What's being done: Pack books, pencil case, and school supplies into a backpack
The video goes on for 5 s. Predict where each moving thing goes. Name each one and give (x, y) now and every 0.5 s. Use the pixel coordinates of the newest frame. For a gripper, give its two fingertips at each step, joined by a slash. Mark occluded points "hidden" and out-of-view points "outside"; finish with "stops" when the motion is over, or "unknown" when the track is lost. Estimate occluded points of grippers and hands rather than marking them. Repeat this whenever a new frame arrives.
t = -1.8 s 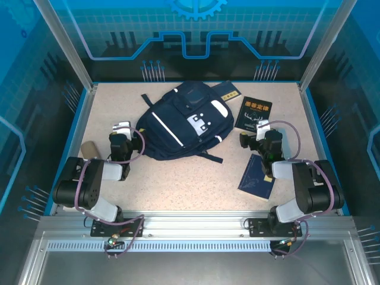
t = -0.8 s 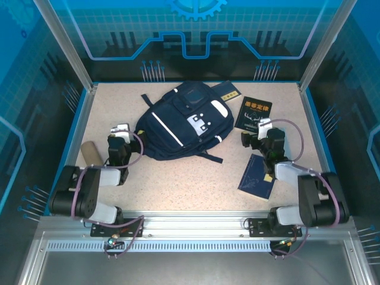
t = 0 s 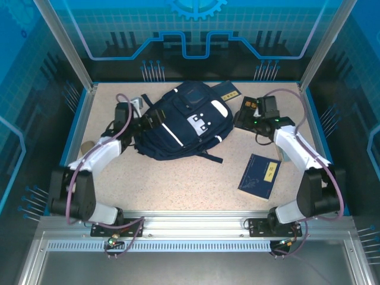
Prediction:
navy backpack: (185, 122) (184, 123) (175, 133) (171, 138) (170, 139) (170, 139) (169, 137) (167, 135) (167, 131) (169, 128) (169, 128)
left gripper: (162, 111)/(165, 118) (171, 119)/(172, 124) (174, 139)/(175, 143) (186, 152)/(186, 159) (192, 164)/(188, 166) (191, 167)/(186, 165) (190, 166)/(186, 163) (190, 164)/(188, 163) (179, 148)/(177, 147) (174, 141)/(172, 142) (171, 139)/(170, 140)
right gripper: (236, 115)/(234, 122) (206, 123)/(205, 129) (194, 120)/(195, 126) (210, 116)/(210, 122) (224, 123)/(223, 130) (225, 128)/(225, 134) (223, 127)/(223, 133) (221, 125)/(221, 131) (211, 129)/(211, 135) (204, 125)/(206, 132) (199, 122)/(201, 129)

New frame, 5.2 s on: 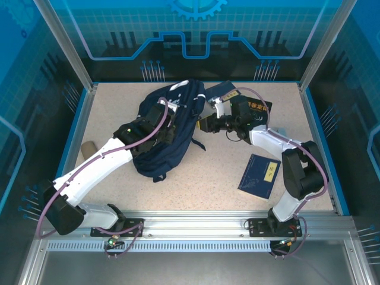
navy backpack: (169, 128) (169, 128) (169, 128) (170, 128) (173, 128) (177, 127) stops
left gripper: (171, 139)/(169, 140) (170, 137)/(168, 138) (170, 136)/(168, 138) (174, 135)/(172, 136) (183, 128)/(182, 132) (188, 129)/(186, 134) (187, 140)/(182, 144) (185, 142)/(183, 144) (182, 137)/(180, 138) stops
right gripper: (197, 121)/(199, 128) (197, 121)/(198, 125) (198, 124)/(199, 127) (195, 136)/(196, 139) (195, 150)/(196, 152) (206, 145)/(206, 147) (211, 143)/(212, 145) (211, 143)/(212, 145) (202, 149)/(203, 151) (188, 159)/(189, 163) (207, 128)/(207, 134)

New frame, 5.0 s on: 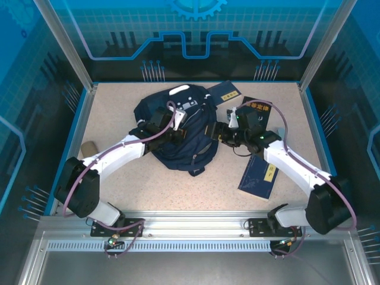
navy backpack: (179, 125) (178, 127) (176, 127) (173, 126) (173, 126) (173, 126) (173, 126) (172, 127) (170, 127) (170, 128) (174, 127)
left gripper: (184, 137)/(182, 138) (185, 138)/(183, 140) (185, 144)/(184, 148) (185, 151)/(184, 159) (184, 153)/(183, 159) (179, 154)/(179, 157) (183, 152)/(182, 158) (177, 155)/(176, 159) (171, 157)/(170, 160) (167, 159)/(166, 160) (170, 156)/(170, 158)
right gripper: (207, 128)/(207, 134) (200, 136)/(202, 140) (193, 135)/(195, 138) (186, 128)/(187, 131) (186, 128)/(187, 131) (189, 131)/(189, 134) (188, 129)/(189, 132) (187, 130)/(187, 133) (185, 131)/(185, 134) (185, 131)/(186, 135) (191, 130)/(198, 137)

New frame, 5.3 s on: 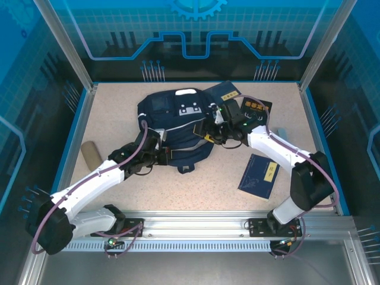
navy backpack: (177, 126) (181, 126) (183, 126) (184, 126) (185, 126) (181, 126) (174, 126) (172, 126) stops
black book with orange title: (254, 115) (254, 115) (254, 115) (254, 115) (254, 115) (254, 115) (254, 115) (254, 115) (254, 115) (238, 132) (220, 153)
blue book with yellow label: (259, 176) (259, 176) (259, 176) (259, 176) (259, 176) (259, 176) (259, 176) (259, 176) (259, 176) (260, 181) (260, 186)
left gripper: (172, 154)/(172, 156) (187, 155)/(186, 158) (186, 154)/(186, 156) (175, 149)/(174, 152) (164, 145)/(163, 148) (158, 138)/(158, 142) (155, 129)/(156, 134) (158, 125)/(159, 132) (160, 126)/(161, 132) (166, 128)/(167, 134) (173, 130)/(175, 137)
right gripper: (194, 129)/(205, 138) (201, 146)/(213, 157) (206, 153)/(216, 163) (210, 154)/(216, 161) (213, 156)/(217, 160) (204, 153)/(208, 158) (187, 149)/(194, 156) (210, 119)/(214, 125) (224, 114)/(232, 119) (213, 131)/(223, 138) (197, 153)/(209, 162)

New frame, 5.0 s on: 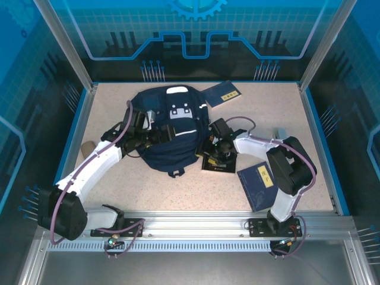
black book with orange title: (220, 153) (218, 157) (218, 157) (218, 157) (218, 157) (217, 156) (218, 155) (225, 142) (212, 124) (192, 121) (186, 123)
left gripper: (173, 130)/(175, 137) (192, 142)/(192, 149) (213, 152)/(212, 158) (219, 157)/(217, 161) (219, 159)/(216, 162) (218, 160)/(215, 163) (219, 160)/(216, 163) (213, 139)/(212, 145) (193, 121)/(192, 130) (179, 116)/(173, 132) (178, 116)/(169, 133)
right gripper: (197, 153)/(209, 162) (213, 146)/(221, 154) (229, 152)/(235, 157) (230, 154)/(237, 160) (228, 153)/(235, 160) (227, 152)/(232, 159) (227, 151)/(230, 157) (231, 137)/(233, 140) (218, 121)/(220, 124) (199, 118)/(200, 121) (192, 118)/(193, 121)

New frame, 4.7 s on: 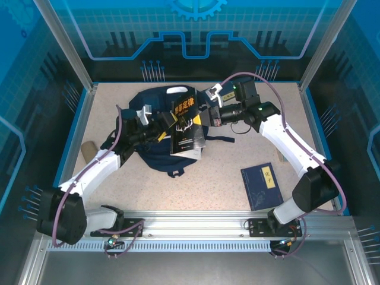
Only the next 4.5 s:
black book with orange title: (187, 123) (185, 122) (185, 118) (180, 116) (172, 111) (166, 105) (161, 103) (167, 109) (210, 111) (221, 119)
left gripper: (176, 115)/(166, 134) (180, 116)/(170, 132) (176, 119)/(172, 127) (171, 117)/(169, 121) (165, 112)/(165, 115) (161, 107)/(161, 111) (156, 107)/(157, 111) (150, 107)/(154, 116) (168, 135)/(170, 141) (187, 142)/(184, 150)
right gripper: (193, 119)/(194, 122) (191, 118)/(192, 121) (195, 115)/(196, 118) (201, 112)/(208, 119) (194, 110)/(202, 123) (178, 108)/(183, 126) (176, 111)/(180, 124) (179, 113)/(180, 117) (216, 116)/(218, 119) (227, 122)/(229, 125)

